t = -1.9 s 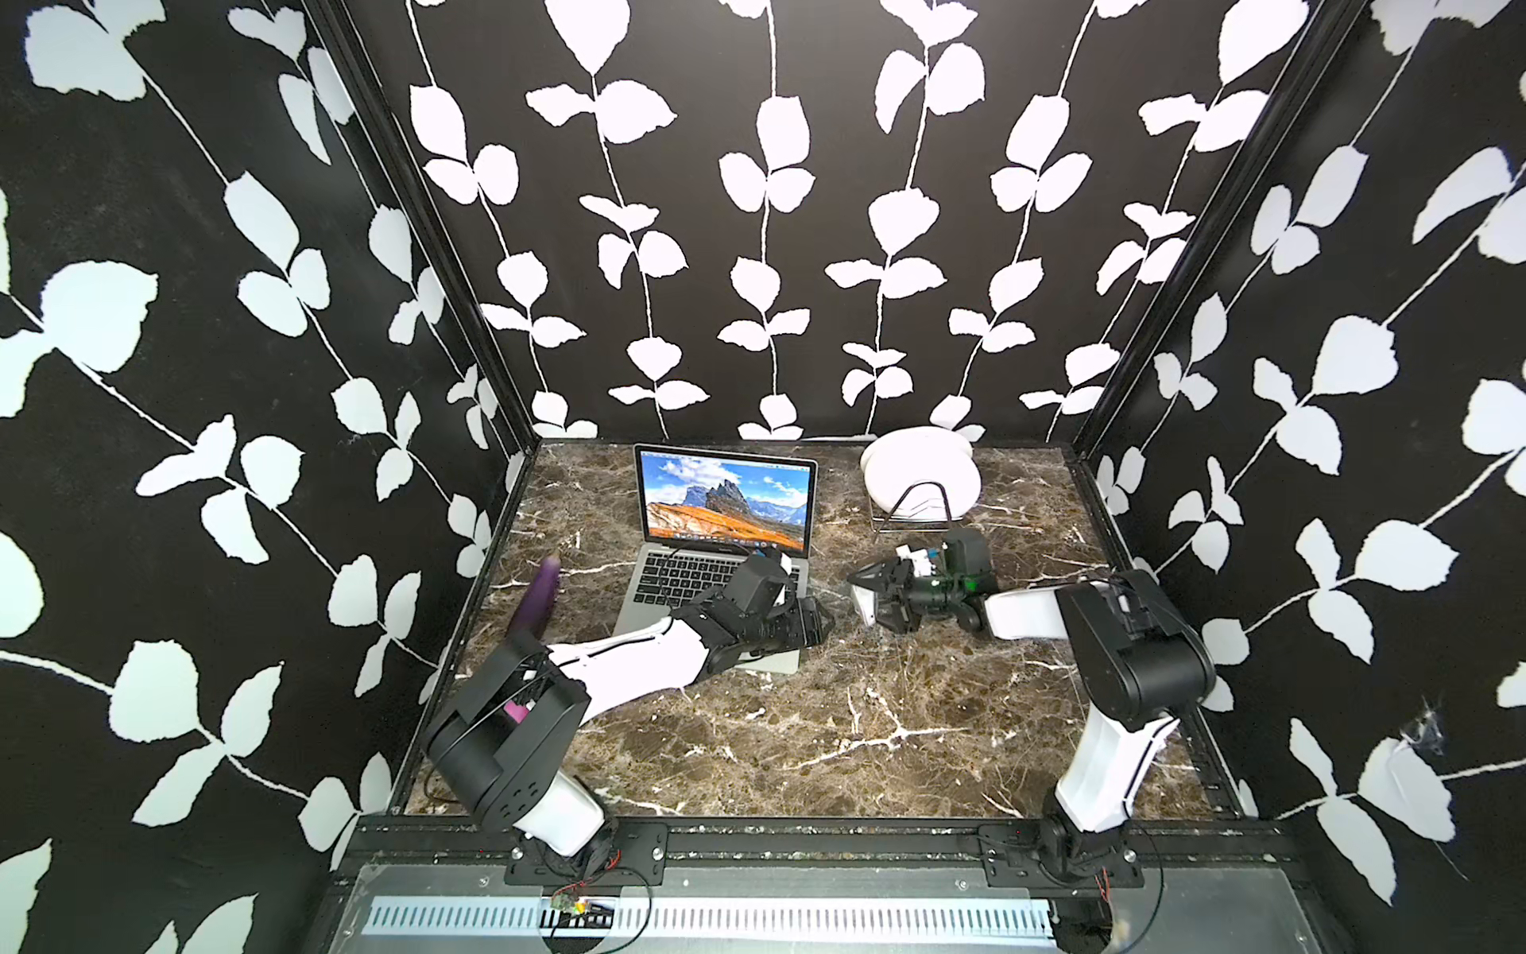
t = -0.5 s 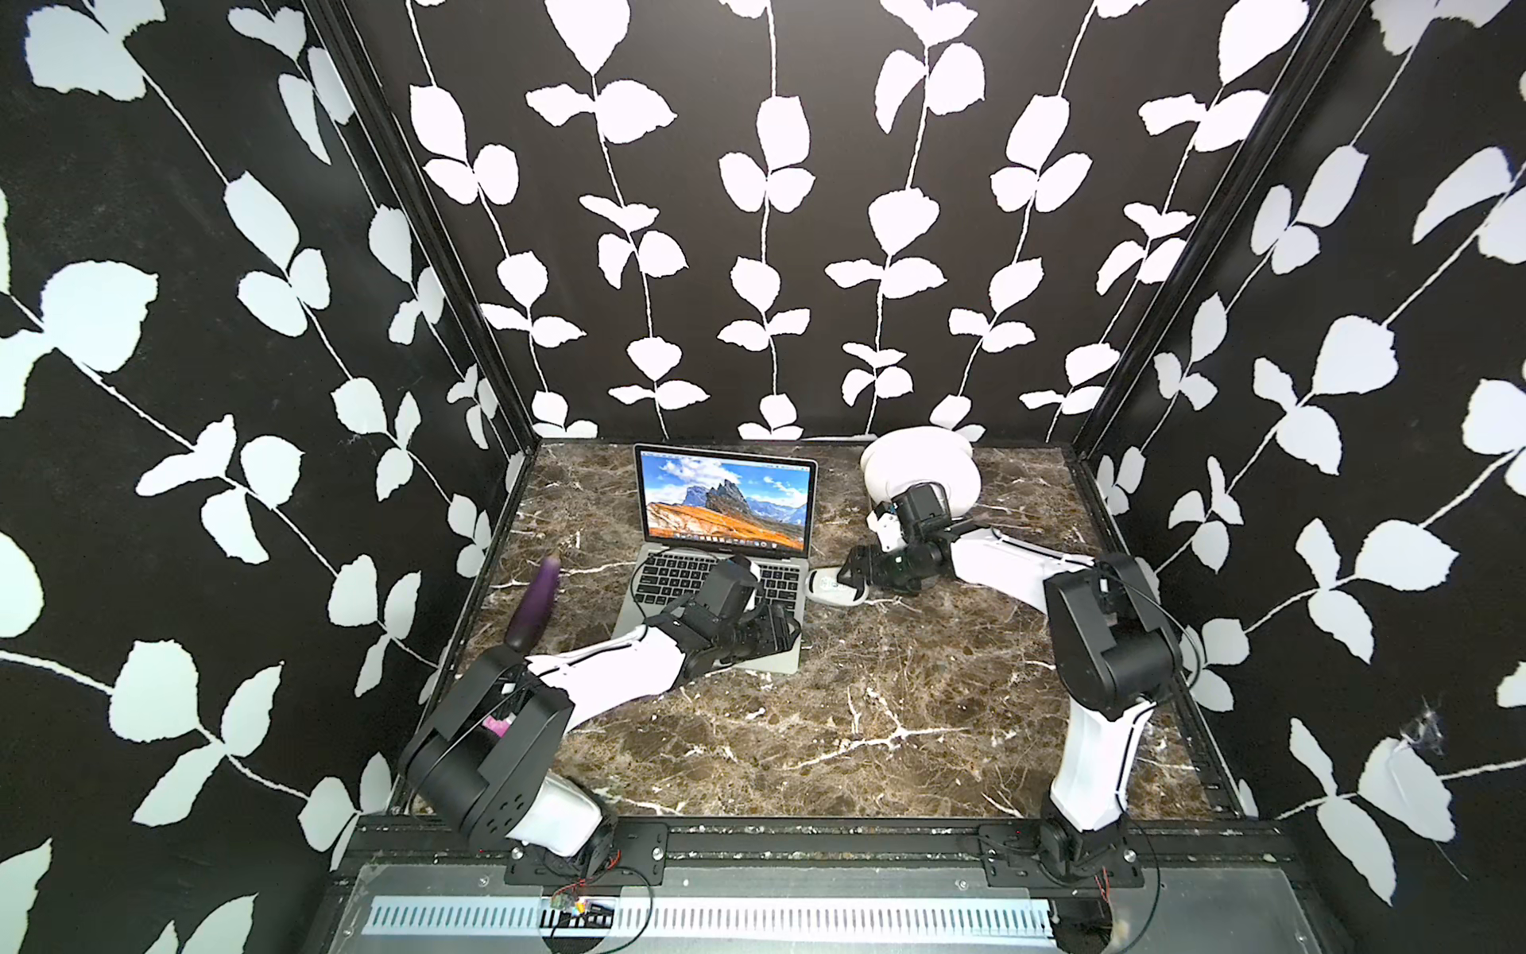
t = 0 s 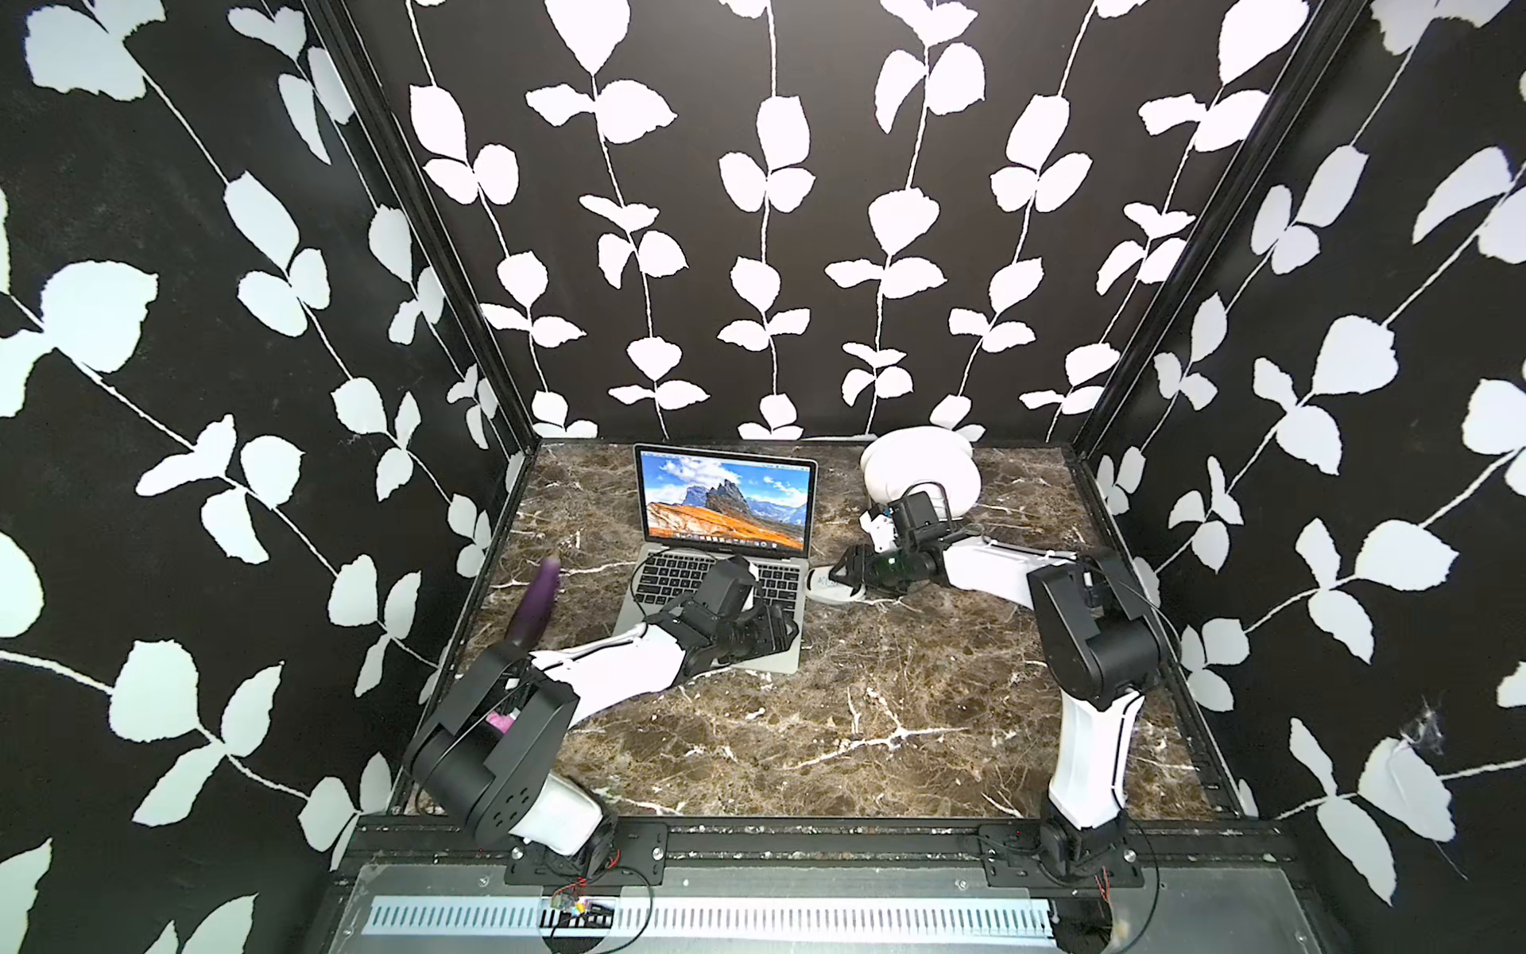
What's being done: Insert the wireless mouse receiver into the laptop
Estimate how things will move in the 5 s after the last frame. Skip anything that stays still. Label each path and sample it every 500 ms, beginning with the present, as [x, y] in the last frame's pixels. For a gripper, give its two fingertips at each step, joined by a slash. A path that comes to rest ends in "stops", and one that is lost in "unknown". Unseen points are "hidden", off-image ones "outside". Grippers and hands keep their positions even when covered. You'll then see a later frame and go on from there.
robot's right gripper: [830, 576]/[854, 584] [829, 573]/[845, 578] [862, 581]/[880, 583] [950, 585]/[969, 576] [938, 604]/[978, 580] [921, 662]/[962, 656] [916, 660]/[946, 660] [929, 660]/[945, 660] [925, 660]/[949, 659] [920, 664]/[939, 662] [917, 669]/[938, 666]

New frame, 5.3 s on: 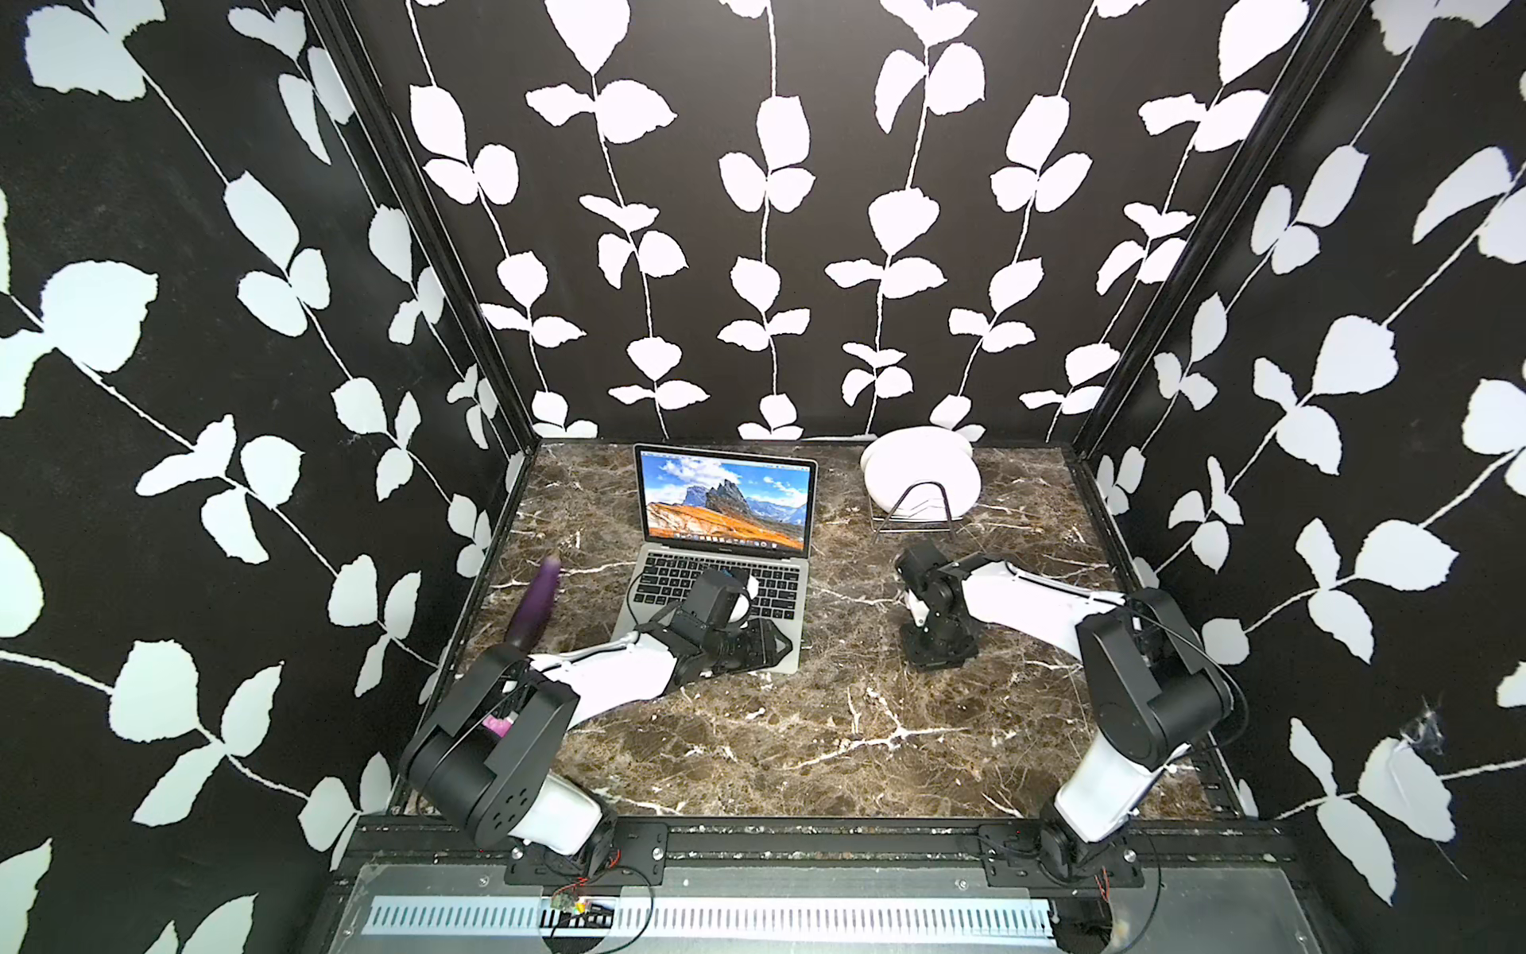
robot's left gripper: [769, 650]/[790, 646] [770, 650]/[790, 646] [779, 645]/[798, 639] [800, 625]/[810, 617] [818, 564]/[817, 553] [809, 553]/[804, 540] [818, 560]/[814, 547] [840, 562]/[835, 549] [847, 559]/[841, 548] [840, 578]/[837, 567] [813, 613]/[814, 604]
robot's right gripper: [919, 669]/[933, 667] [918, 672]/[934, 669] [913, 659]/[920, 658] [843, 592]/[847, 594] [821, 549]/[823, 551] [826, 549]/[828, 551] [826, 548]/[828, 550] [837, 558]/[840, 559] [846, 562]/[850, 562] [865, 559]/[869, 560] [874, 614]/[880, 614]

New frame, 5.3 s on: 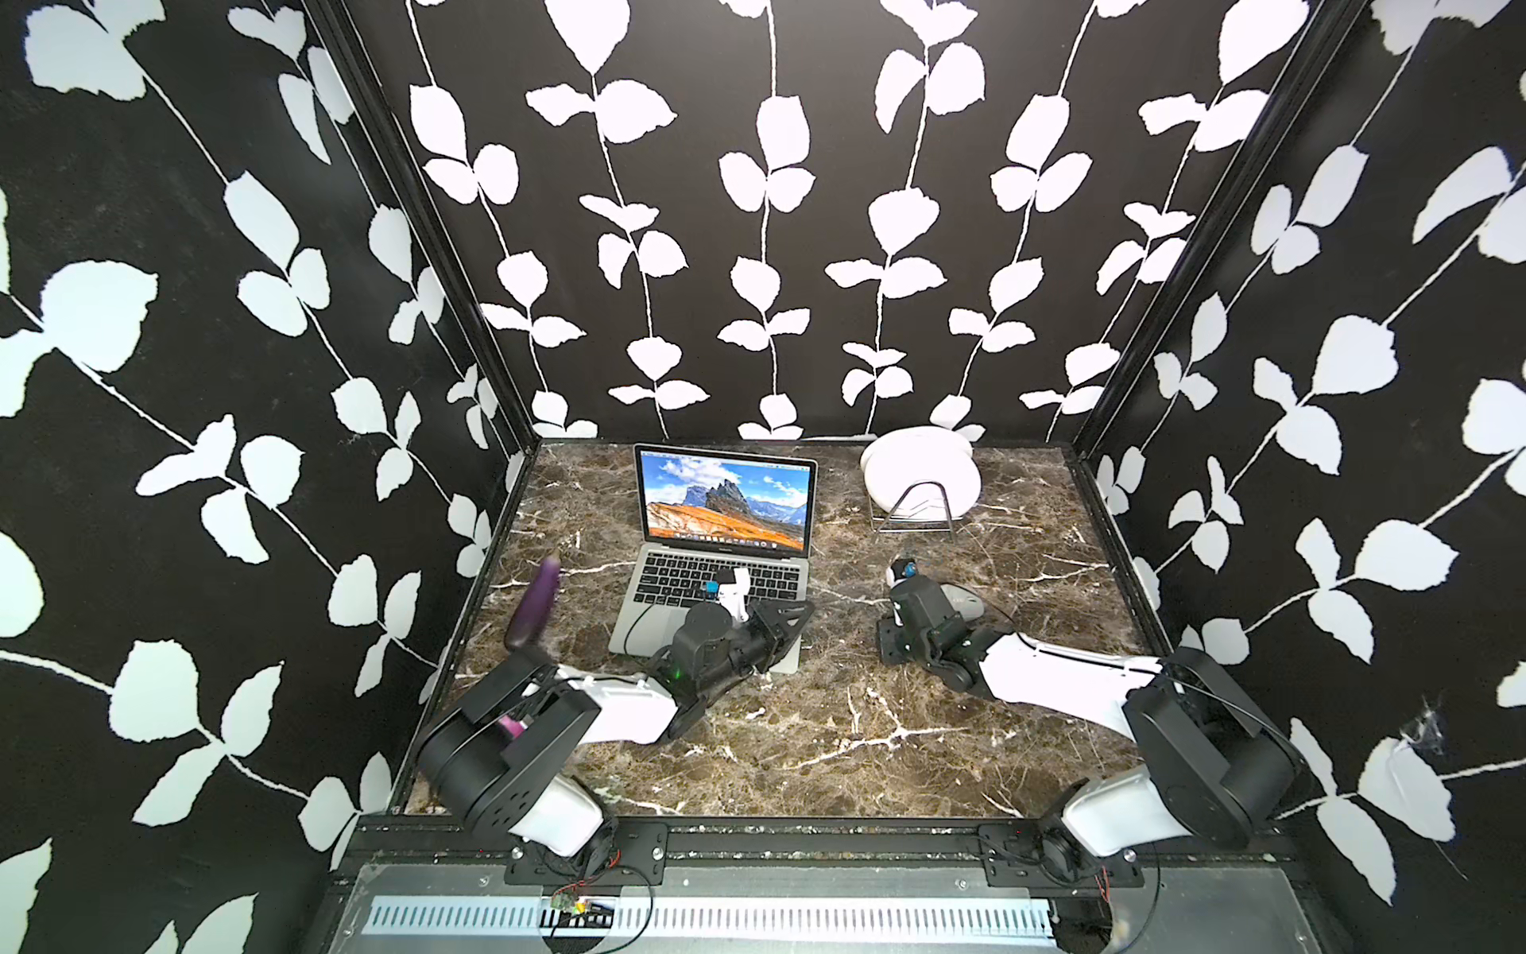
robot's left gripper: [808, 613]/[812, 605] [801, 604]/[808, 599] [795, 623]/[804, 622] [801, 642]/[810, 641] [811, 659]/[820, 658] stops
robot's right gripper: [880, 627]/[894, 626] [880, 638]/[911, 634] [869, 634]/[898, 630] [871, 634]/[895, 631] [875, 661]/[899, 660] [883, 646]/[907, 640] [873, 652]/[898, 648] [843, 662]/[868, 659] [842, 647]/[865, 639] [844, 660]/[864, 652] [846, 670]/[863, 661]

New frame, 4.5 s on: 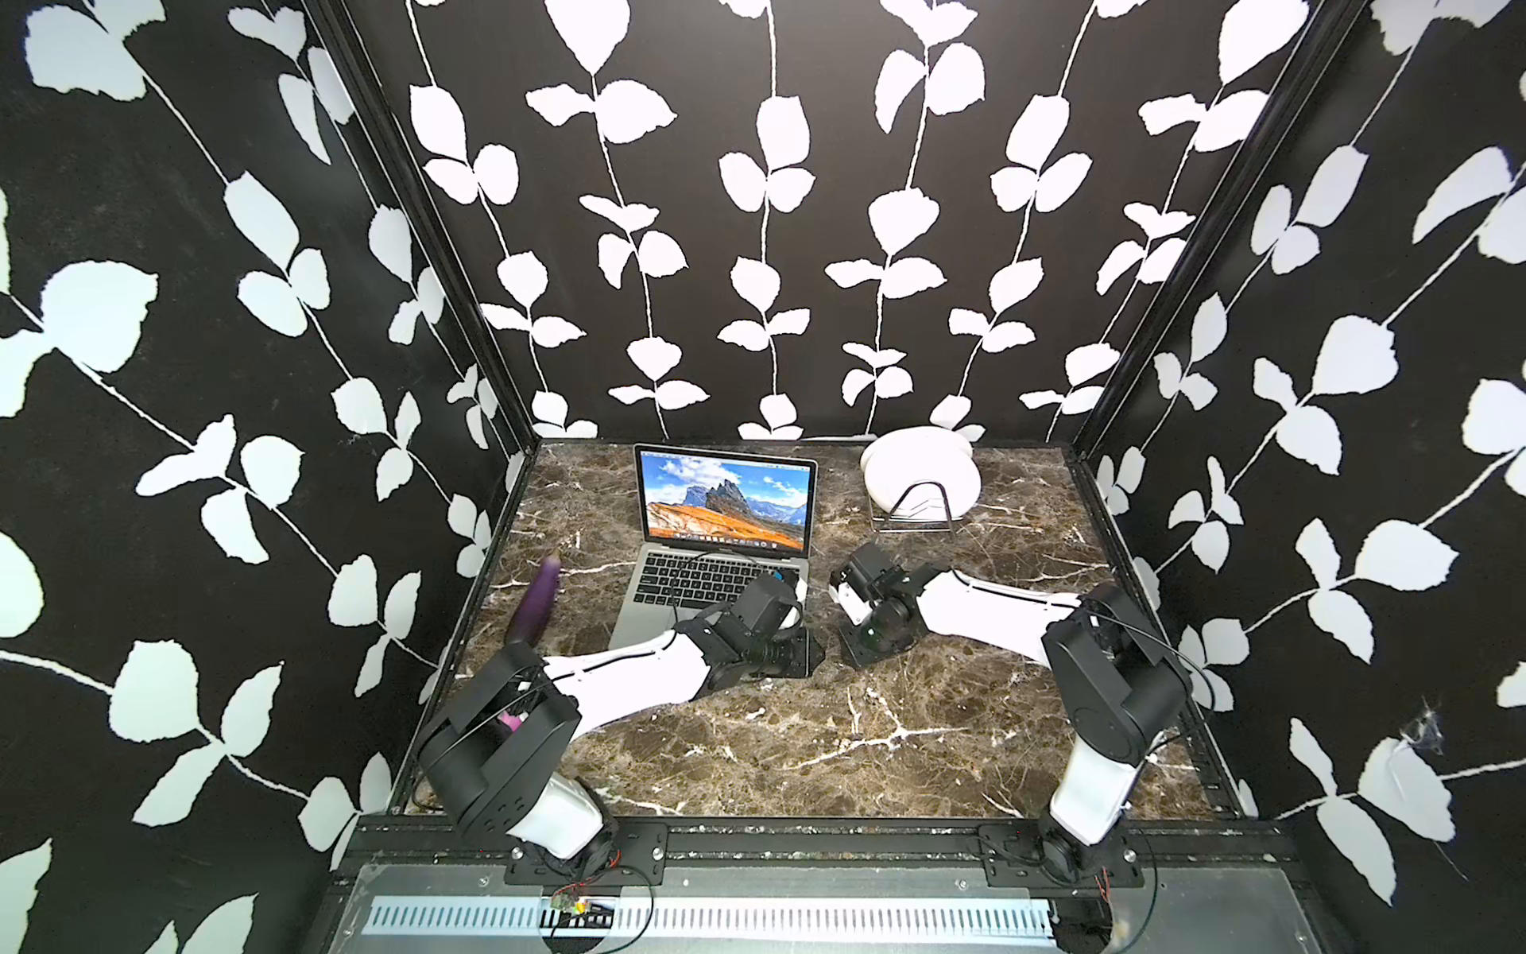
robot's left gripper: [815, 655]/[824, 655] [816, 655]/[824, 655] [815, 655]/[824, 655] [816, 658]/[827, 658] [817, 658]/[827, 658] [810, 661]/[825, 660] [822, 654]/[836, 648] [823, 643]/[832, 636] [829, 638]/[831, 637] [829, 634]/[830, 633] [814, 605]/[815, 604]
robot's right gripper: [844, 660]/[864, 652] [846, 670]/[863, 661] [846, 660]/[861, 653] [851, 661]/[861, 656] [853, 664]/[865, 658] [859, 662]/[865, 659] [847, 651]/[853, 648] [835, 654]/[840, 650] [827, 653]/[832, 650] [828, 643]/[846, 632] [833, 603]/[846, 606]

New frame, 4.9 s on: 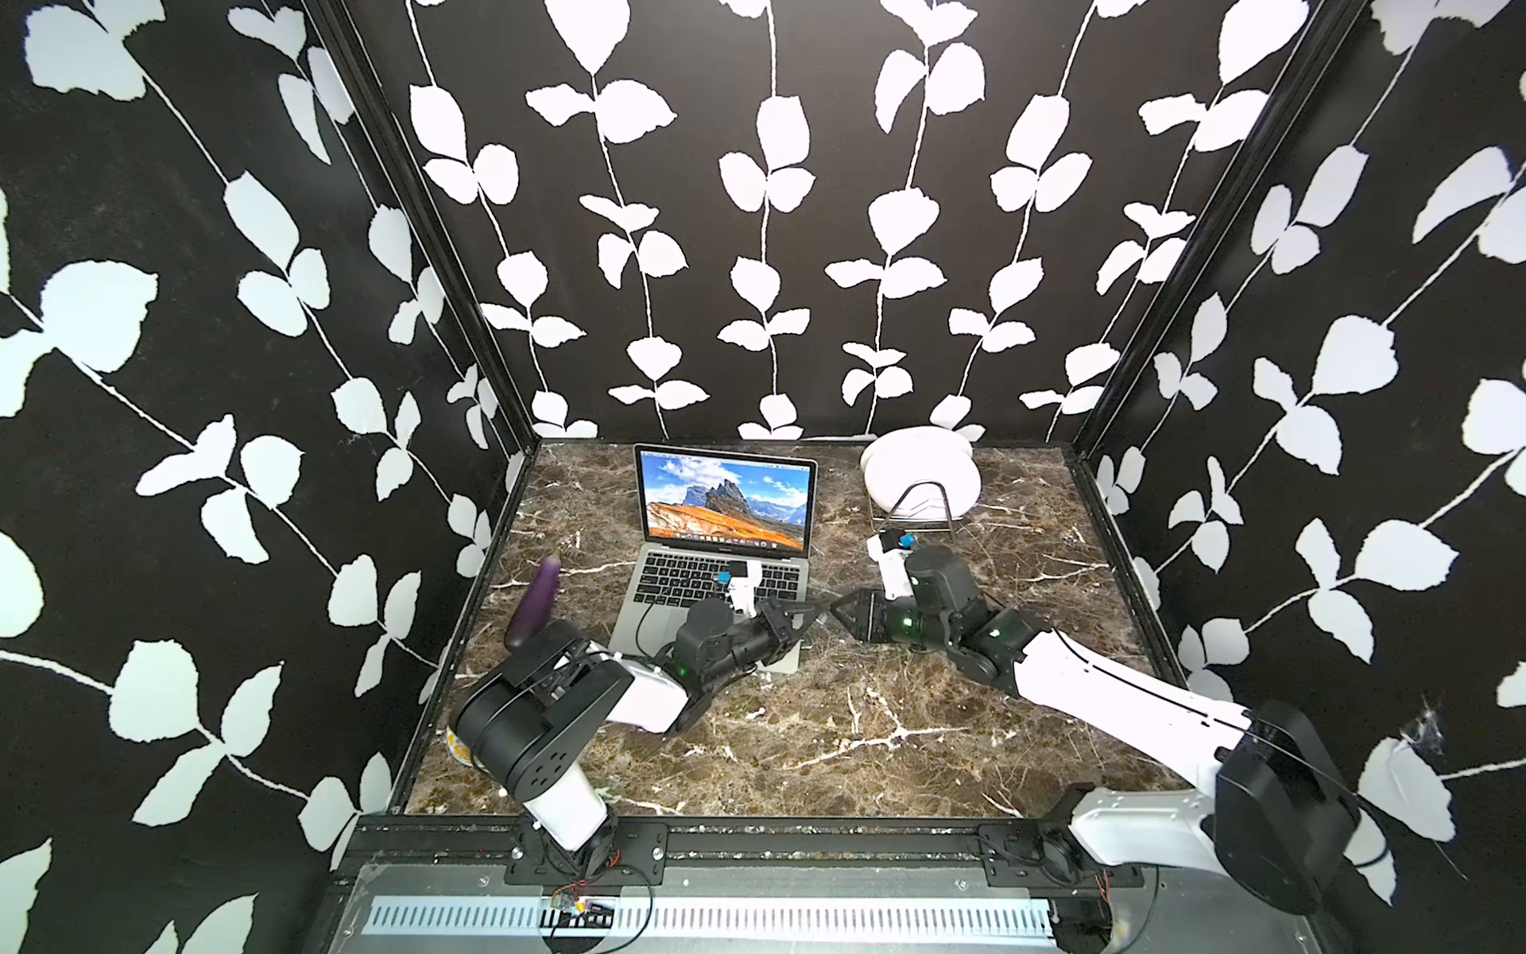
small black USB receiver: [827, 608] [811, 577] [808, 577] [806, 587] [805, 588] [804, 589] [842, 580] [832, 589] [820, 580] stops
robot's left gripper: [820, 609]/[821, 608] [807, 585]/[807, 584] [801, 583]/[801, 582] [800, 581]/[800, 581] [797, 581]/[797, 581] [795, 583]/[798, 579] [743, 568]/[774, 552] [631, 622]/[661, 600] [612, 625]/[636, 600] [602, 608]/[622, 584] [612, 589]/[626, 571]
robot's right gripper: [831, 607]/[847, 608] [814, 577]/[819, 582] [812, 577]/[816, 581] [807, 586]/[811, 590] [799, 589]/[802, 593] [801, 590]/[802, 591] [847, 582]/[848, 583] [835, 590]/[836, 591] [825, 581]/[827, 582] [815, 584]/[817, 585] [814, 585]/[815, 586]

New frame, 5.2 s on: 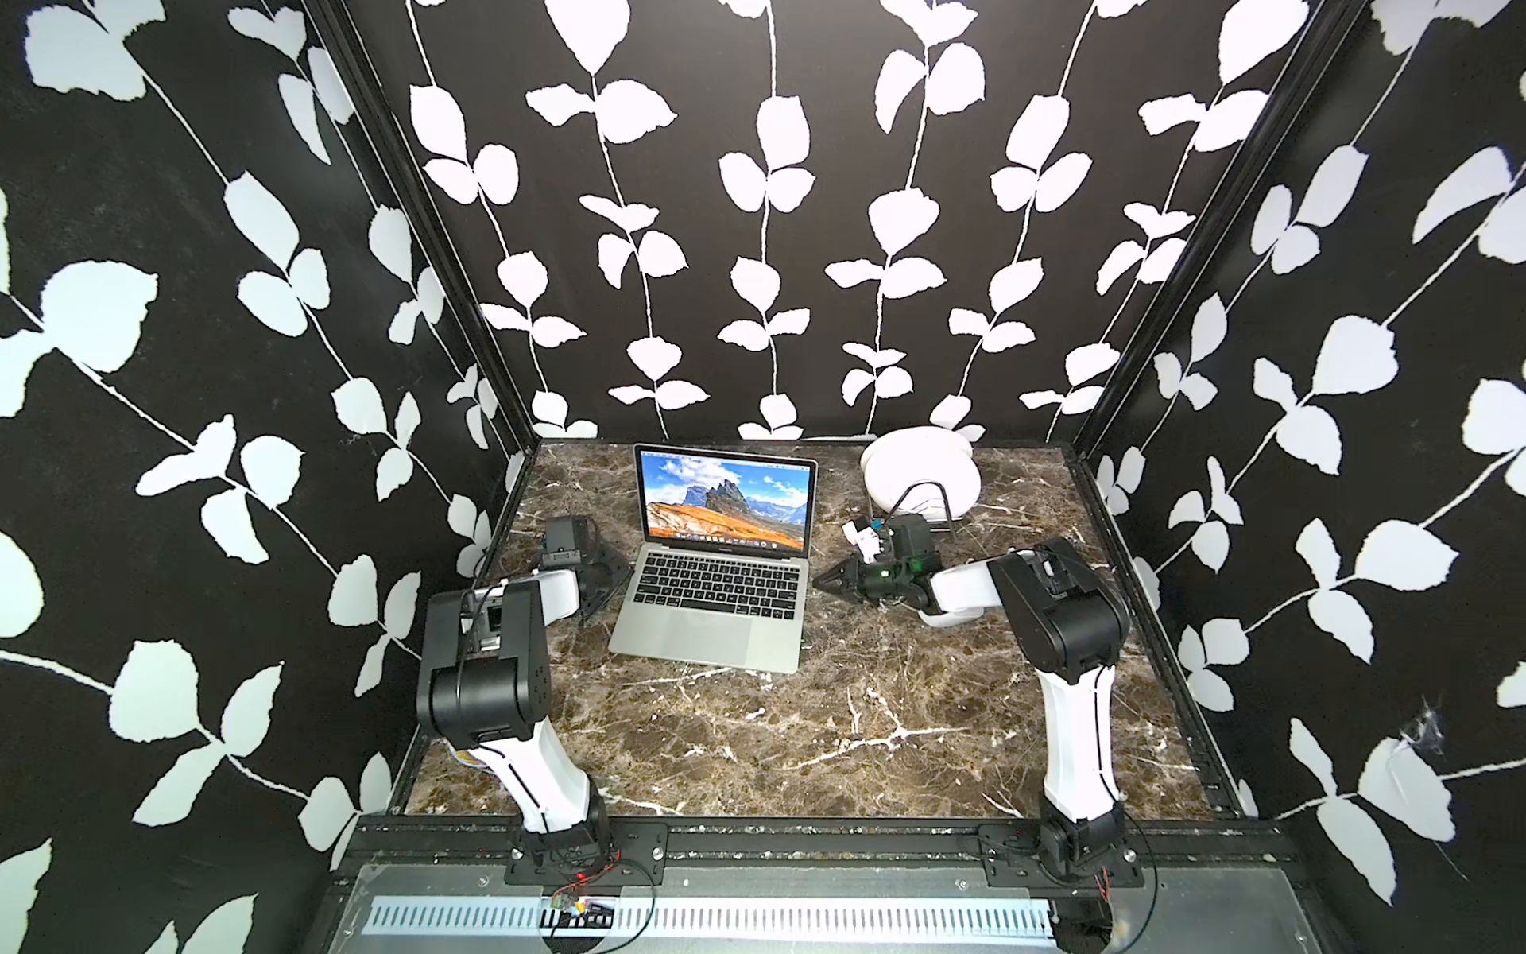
robot's left gripper: [615, 585]/[629, 568] [617, 582]/[631, 565] [618, 580]/[632, 563] [619, 576]/[633, 559] [621, 571]/[635, 555] [631, 566]/[645, 551] stops

